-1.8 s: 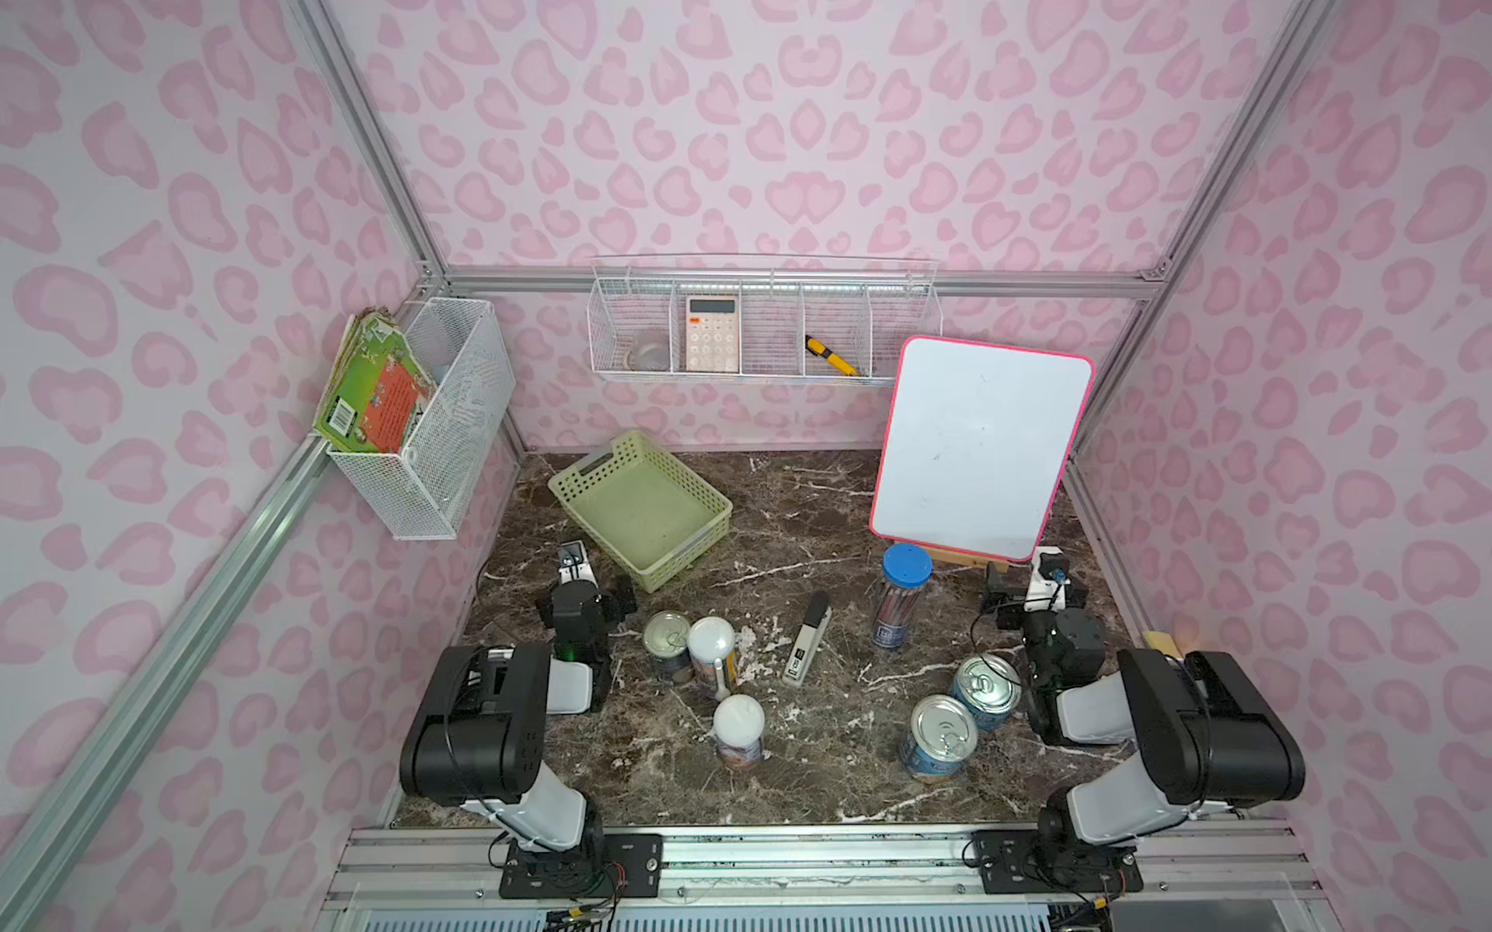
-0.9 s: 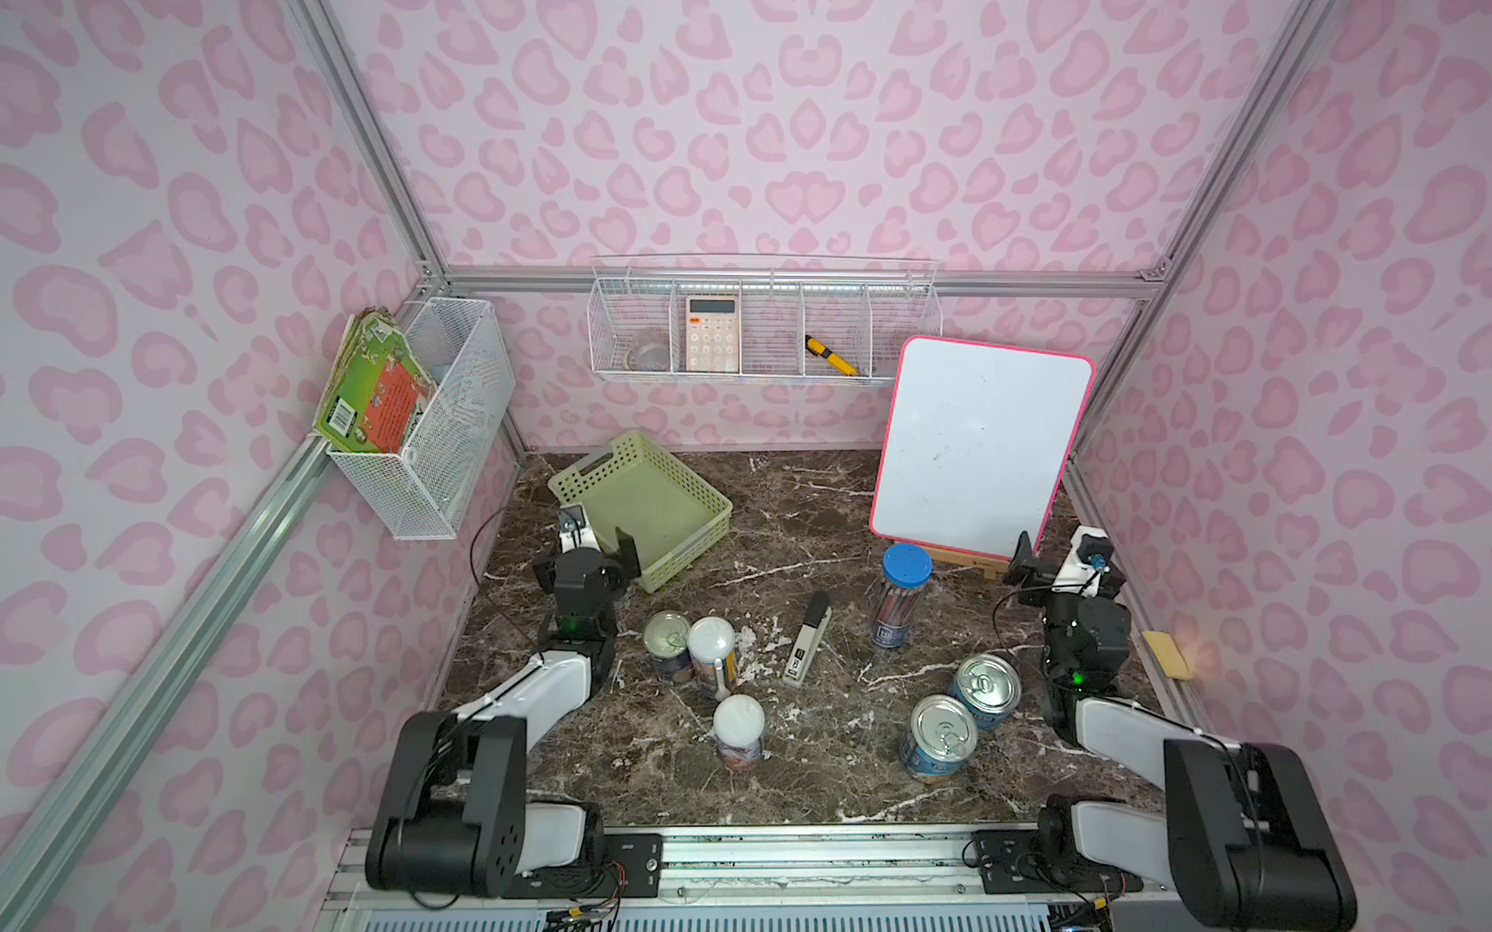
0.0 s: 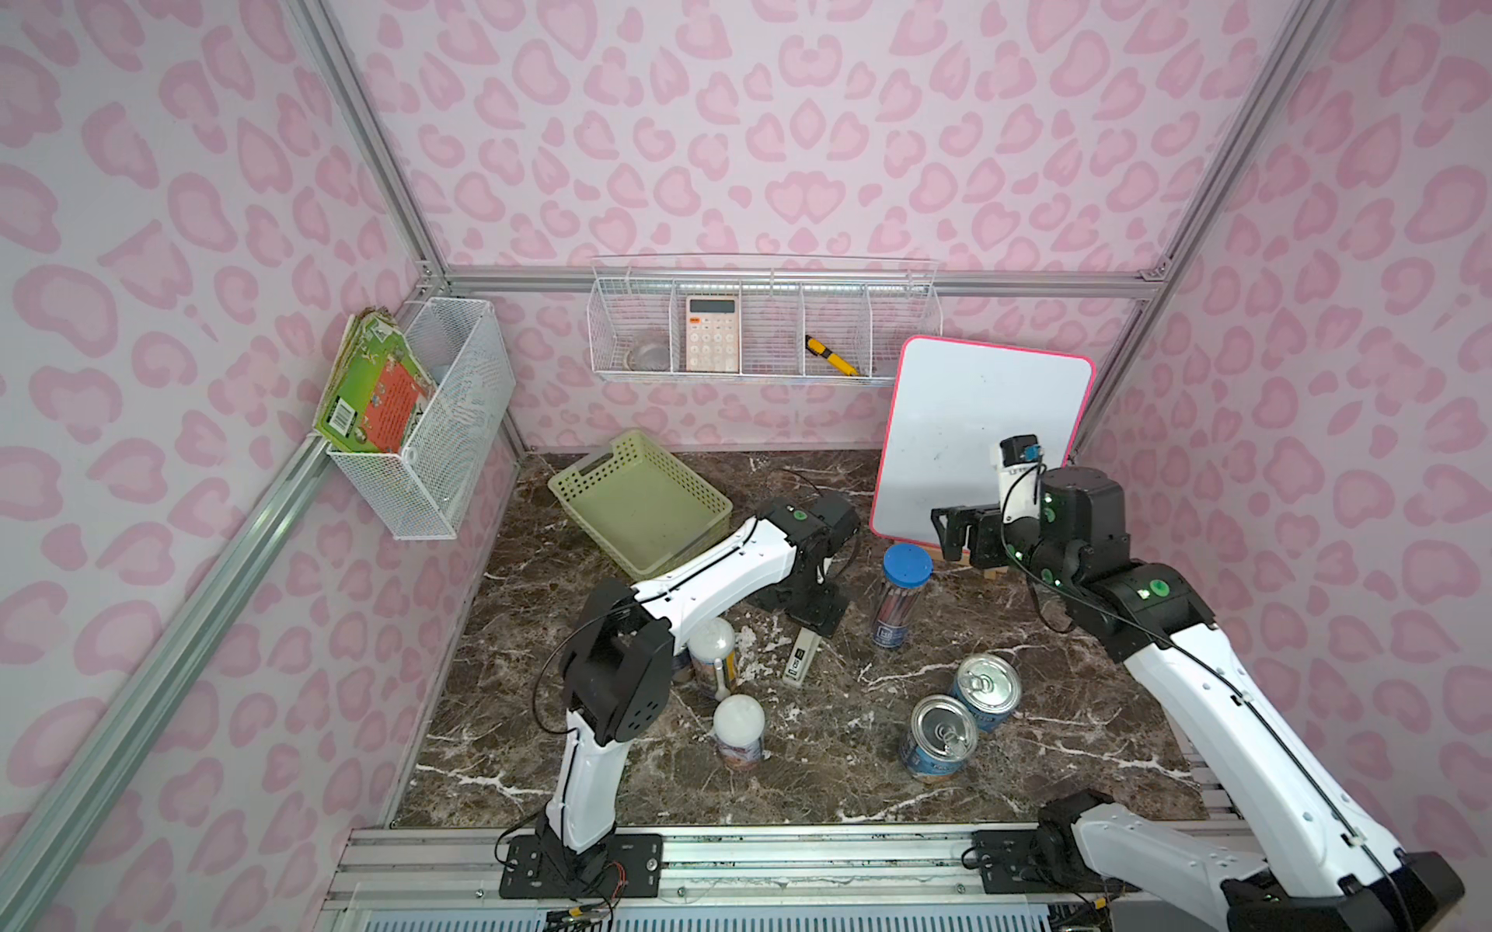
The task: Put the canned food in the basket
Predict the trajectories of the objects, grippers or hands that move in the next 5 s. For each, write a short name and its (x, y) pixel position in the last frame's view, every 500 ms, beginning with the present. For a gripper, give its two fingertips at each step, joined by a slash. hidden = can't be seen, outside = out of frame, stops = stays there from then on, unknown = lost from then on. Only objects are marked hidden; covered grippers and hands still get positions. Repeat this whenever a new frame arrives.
green plastic basket: (641, 508) (641, 508) (641, 508) (641, 508) (641, 508) (641, 508) (641, 508) (641, 508) (641, 508) (672, 518) (740, 514)
grey and black stapler: (807, 638) (804, 633) (794, 612) hidden (559, 582) (561, 602) (557, 615) (555, 615) (555, 615) hidden hidden
pencil tube with blue lid: (898, 596) (900, 589) (910, 562) (1006, 522) (1097, 557) (1092, 591) stops
left gripper: (795, 615)/(835, 629) (784, 637)/(820, 646) (776, 613)/(810, 621) (729, 556)/(761, 562) (600, 562)/(634, 559) (546, 610)/(580, 603) (536, 601)/(587, 588) (560, 546)/(608, 532) (596, 541)/(622, 529) (615, 538)/(635, 530) (674, 522)/(693, 518)
right gripper: (935, 515)/(956, 557) (891, 548)/(916, 581) (899, 532)/(925, 564) (995, 495)/(1012, 532) (1088, 514)/(1102, 554) (1083, 542)/(1106, 580) (1081, 511)/(1105, 550) (972, 451)/(988, 496) (866, 487)/(885, 526) (848, 523)/(866, 559) (853, 538)/(868, 573)

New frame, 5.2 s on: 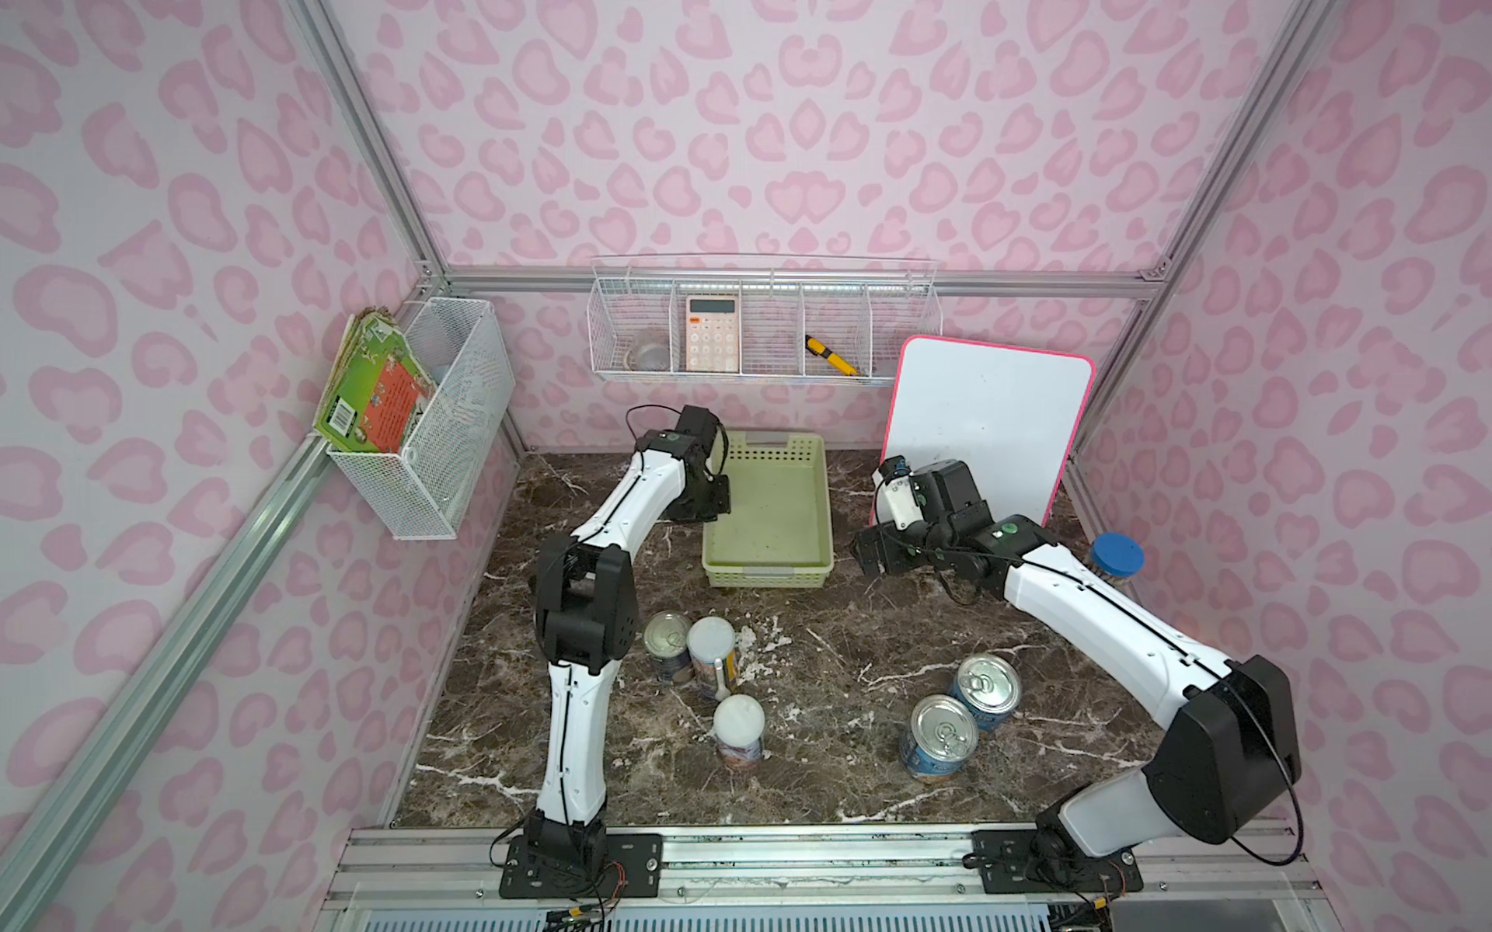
green plastic basket: (767, 510) (816, 562) (821, 587) (827, 613) (832, 638) stops
blue soup can: (984, 692) (984, 692) (984, 692) (984, 692) (984, 692) (980, 687) (975, 686) (969, 687) (967, 685) (910, 599) (872, 558)
left gripper: (702, 515)/(720, 513) (744, 564)/(762, 562) (749, 580)/(768, 578) (755, 596)/(773, 594) (760, 613)/(779, 610) (740, 616)/(770, 610) (732, 619)/(767, 612) stops
right gripper: (856, 541)/(870, 576) (865, 555)/(879, 587) (894, 591)/(923, 619) (922, 628)/(967, 651) (951, 664)/(1012, 683) (956, 666)/(1010, 679) (950, 668)/(1005, 680) (936, 670)/(997, 682) (942, 678)/(998, 690) (888, 596)/(938, 602) (848, 559)/(900, 556)

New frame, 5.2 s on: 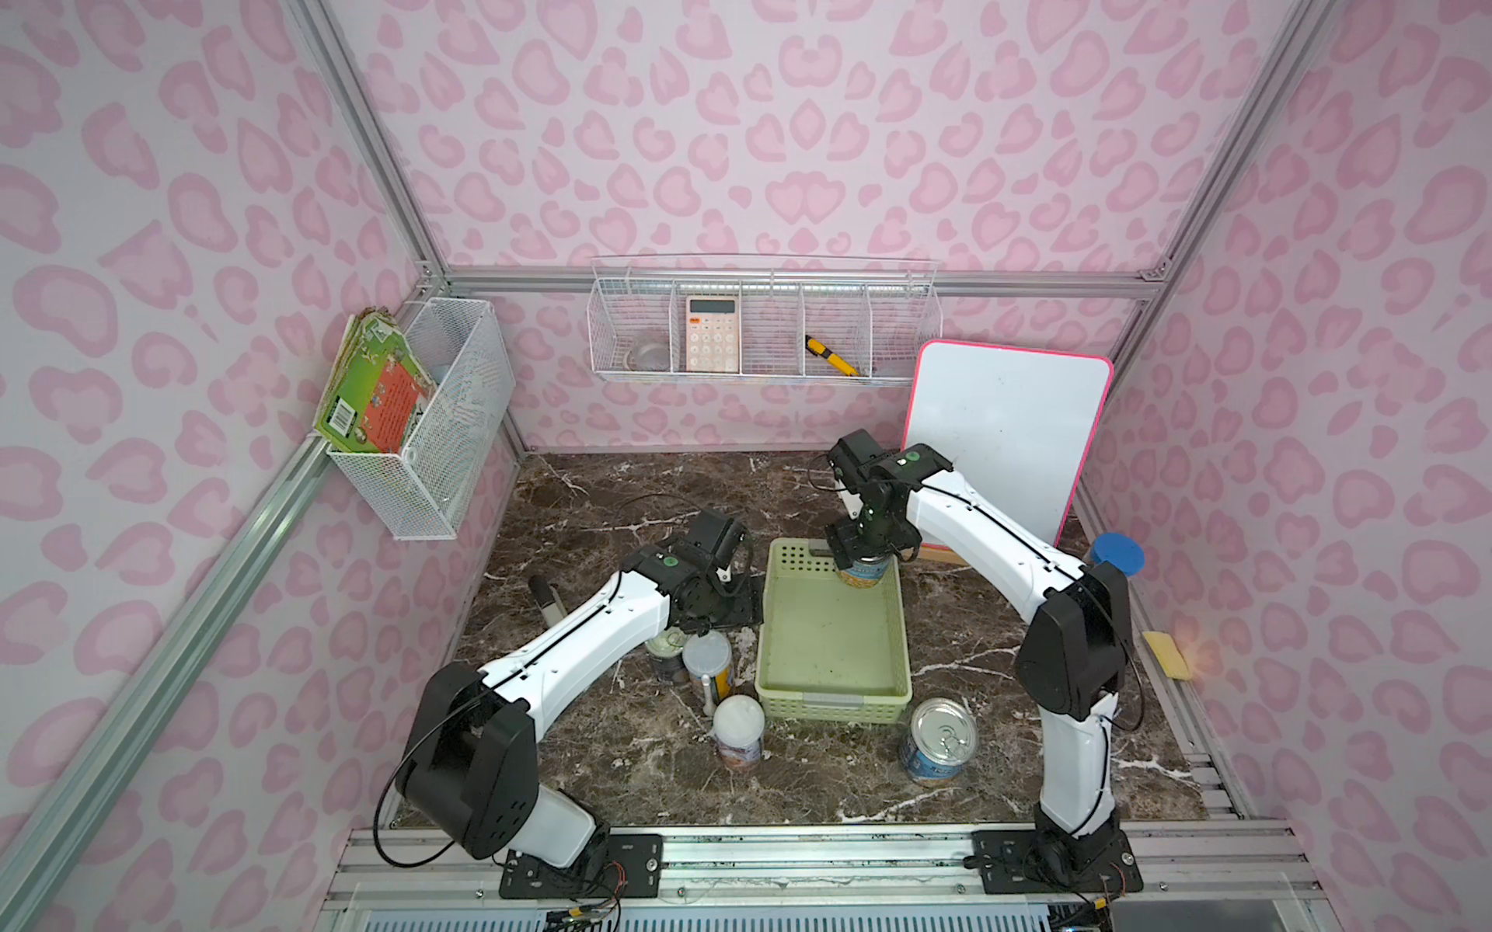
blue soup can: (940, 739) (940, 739) (940, 739) (940, 739) (940, 739) (940, 739) (940, 739) (939, 739) (926, 721) (883, 631) (833, 571)
right gripper: (837, 555)/(891, 548) (842, 567)/(897, 558) (846, 568)/(902, 559) (841, 559)/(898, 552) (845, 559)/(903, 550) (875, 602)/(932, 594) (910, 697)/(972, 695) (907, 733)/(970, 728) (904, 724)/(958, 726) (869, 627)/(914, 636) (814, 570)/(862, 561)

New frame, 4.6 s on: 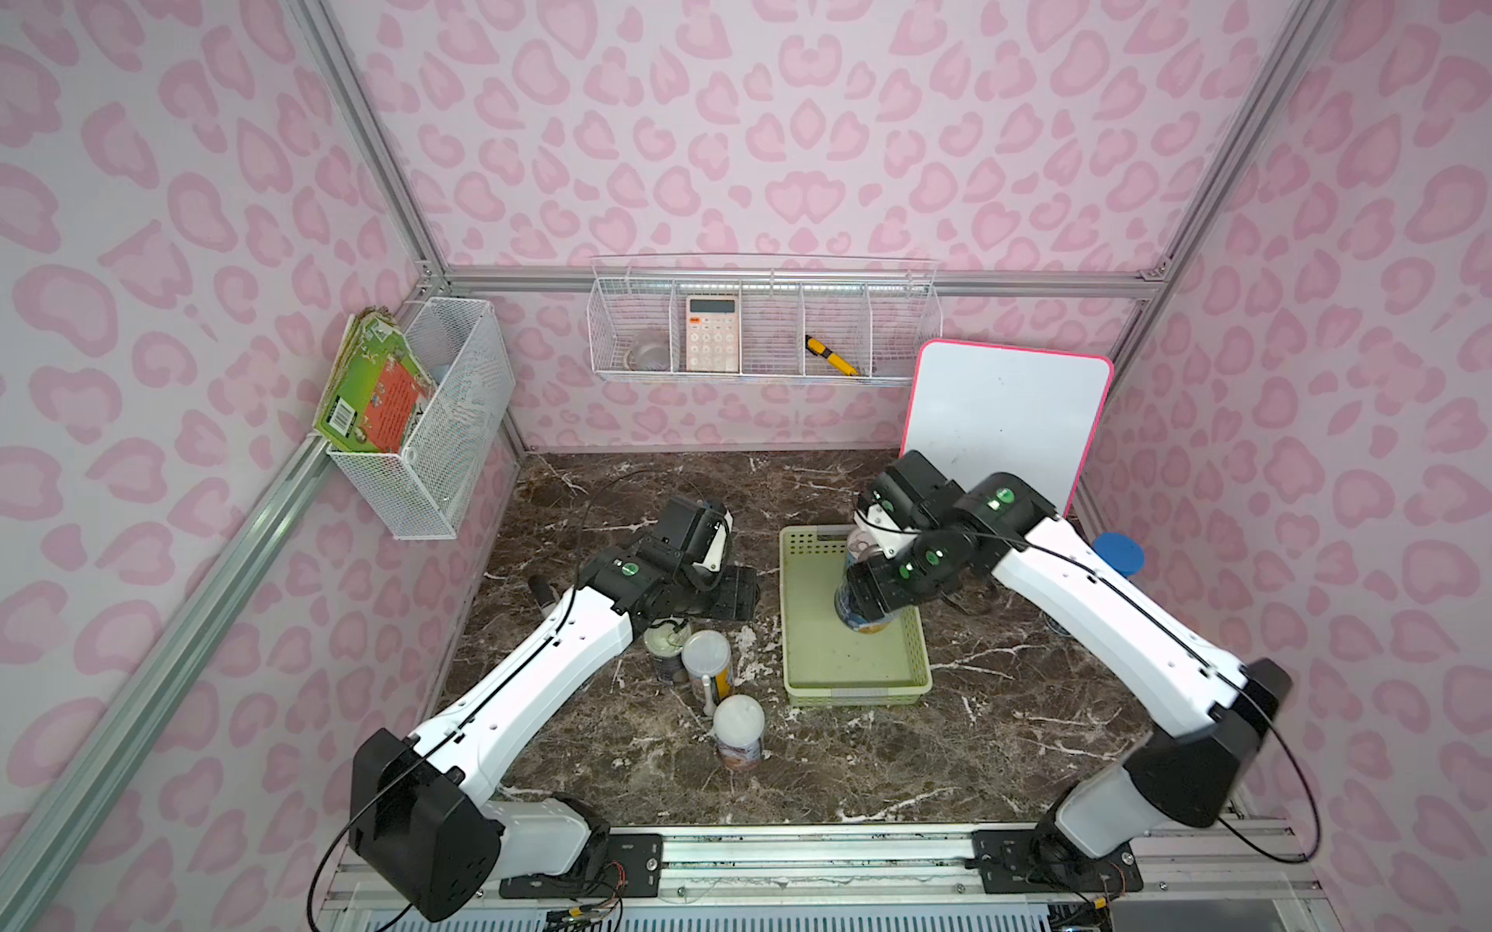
blue soup can: (867, 596) (821, 562) (813, 555) stops
yellow can with white lid: (711, 669) (711, 669) (711, 669) (711, 669) (711, 669) (711, 669) (711, 669) (711, 669) (711, 669) (715, 644) (736, 602)
left gripper: (720, 615)/(755, 610) (716, 615)/(751, 610) (714, 617)/(749, 612) (713, 617)/(748, 613) (713, 617)/(748, 613) (713, 617)/(749, 612) (700, 615)/(739, 609) (672, 621)/(734, 619) (668, 641)/(737, 642) (679, 628)/(738, 627) (704, 588)/(756, 587)
right gripper: (853, 592)/(898, 599) (800, 562)/(849, 548) (789, 557)/(839, 543) (787, 557)/(838, 543) (784, 560)/(835, 546) (780, 562)/(831, 546) (780, 549)/(834, 534) (788, 541)/(828, 554) (799, 550)/(826, 583) (812, 553)/(836, 589) (835, 550)/(855, 588)

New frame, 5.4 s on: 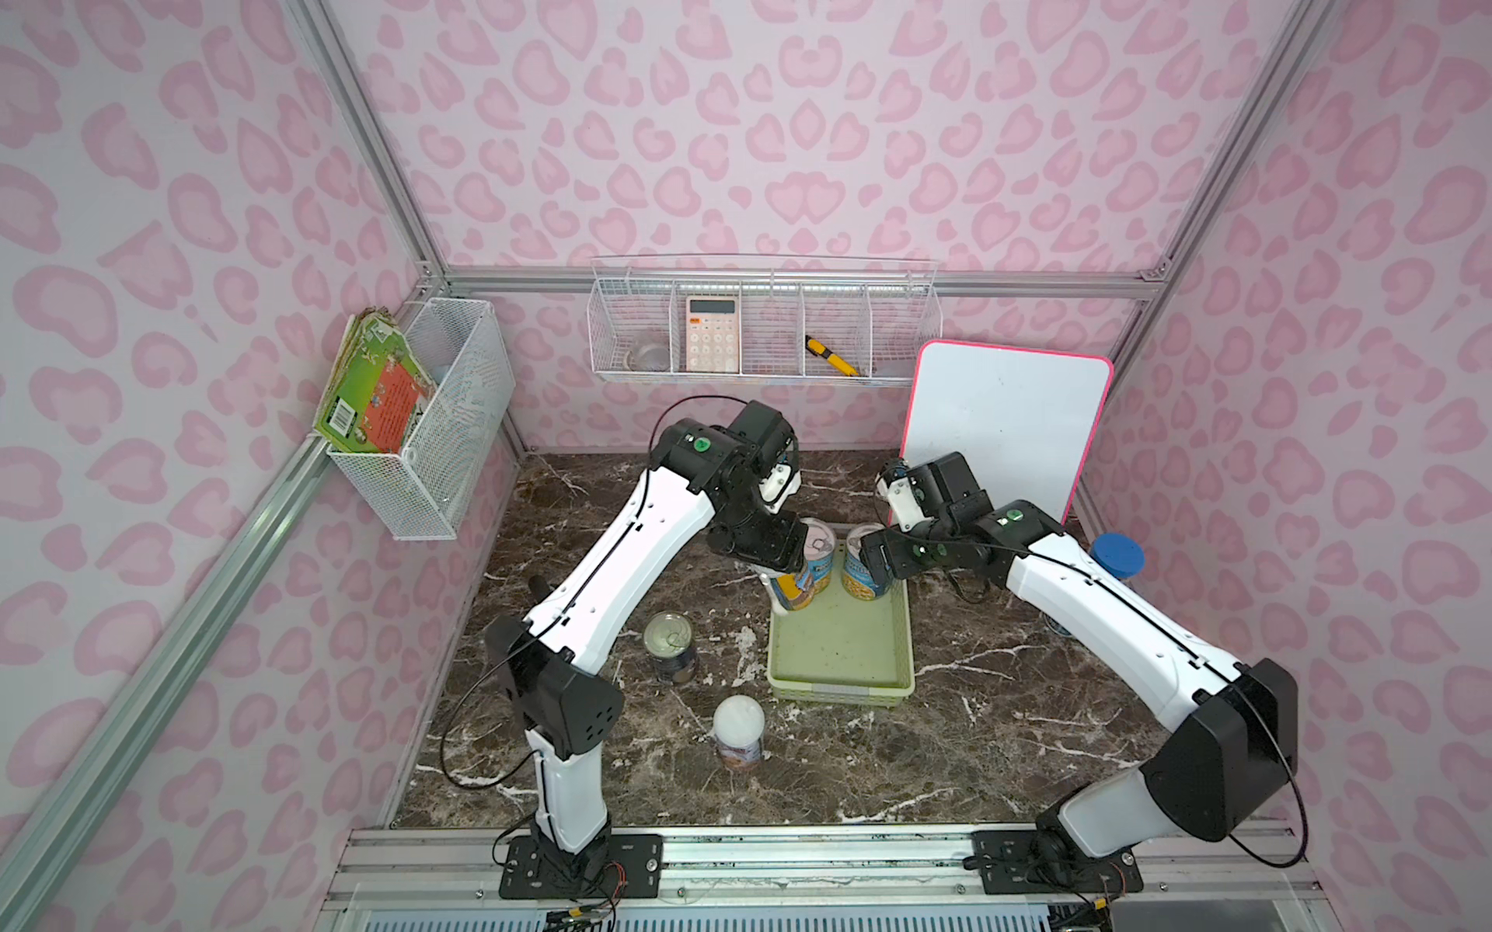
pink can with white lid: (739, 732) (739, 732) (739, 732) (739, 732) (739, 732) (739, 732) (740, 718) (768, 670) (833, 618) (854, 601) (858, 603)
left gripper: (751, 550)/(802, 559) (768, 558)/(816, 567) (773, 565)/(822, 572) (757, 568)/(812, 581) (719, 660)/(779, 678) (709, 702)/(782, 715) (708, 709)/(770, 717) (738, 669)/(796, 681) (806, 610)/(857, 627) (830, 594)/(877, 614) (835, 599)/(881, 620)
right gripper: (863, 545)/(879, 585) (871, 554)/(885, 594) (868, 562)/(884, 602) (869, 564)/(885, 604) (876, 571)/(890, 610) (874, 583)/(889, 623) (875, 589)/(891, 629) (884, 588)/(900, 628) (906, 590)/(919, 629) (912, 600)/(924, 639) (907, 605)/(922, 644)

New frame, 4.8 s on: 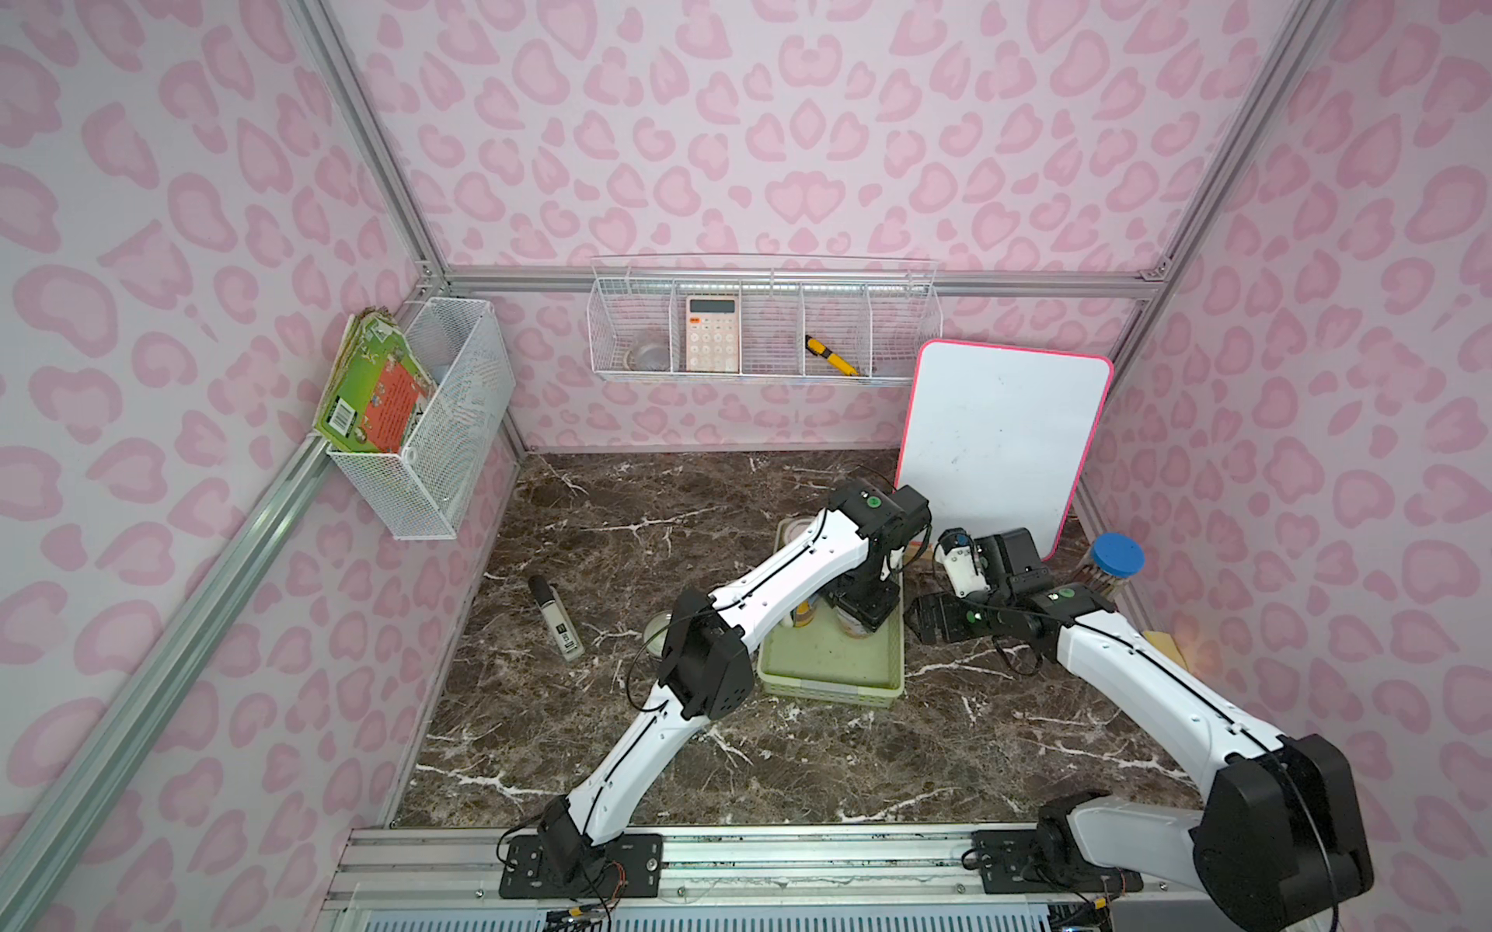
dark can with metal top: (669, 645) (669, 645) (669, 645) (669, 645) (669, 645) (669, 645) (669, 645) (680, 624) (808, 626) (797, 641) (799, 639)
left gripper: (835, 599)/(881, 620) (835, 599)/(881, 620) (839, 586)/(899, 618) (818, 554)/(876, 585) (678, 619)/(747, 630) (634, 638)/(709, 635) (641, 643)/(698, 640) (652, 623)/(708, 626) (778, 614)/(834, 623) (772, 627)/(826, 639) (770, 625)/(830, 642)

